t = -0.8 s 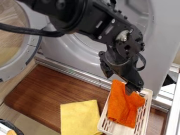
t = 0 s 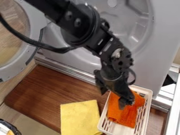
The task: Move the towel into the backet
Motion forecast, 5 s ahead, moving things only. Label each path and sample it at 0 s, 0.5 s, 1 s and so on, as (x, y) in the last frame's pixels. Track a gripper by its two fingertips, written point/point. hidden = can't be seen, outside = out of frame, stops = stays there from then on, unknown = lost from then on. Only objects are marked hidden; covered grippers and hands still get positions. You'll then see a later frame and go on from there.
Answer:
white plastic basket: (126, 111) (130, 113) (134, 114) (131, 115) (116, 112) (91, 104) (72, 93) (69, 91) (67, 92) (67, 93) (64, 93)
orange towel: (124, 105) (129, 107) (134, 110) (131, 109) (118, 104) (94, 94) (76, 84) (72, 83) (71, 85) (71, 86) (67, 87)
black robot gripper: (103, 95)/(121, 109) (107, 102)/(120, 113) (111, 109)/(119, 116) (109, 111)/(114, 116) (96, 108)/(100, 112) (71, 100)/(75, 104) (54, 89)/(59, 93) (52, 88)/(56, 91) (49, 89)/(56, 94) (45, 84)/(62, 92) (46, 75)/(63, 85)

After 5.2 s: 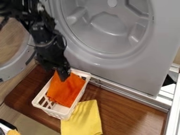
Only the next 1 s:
black robot gripper: (47, 71)/(63, 81) (49, 67)/(65, 78) (49, 66)/(66, 77)

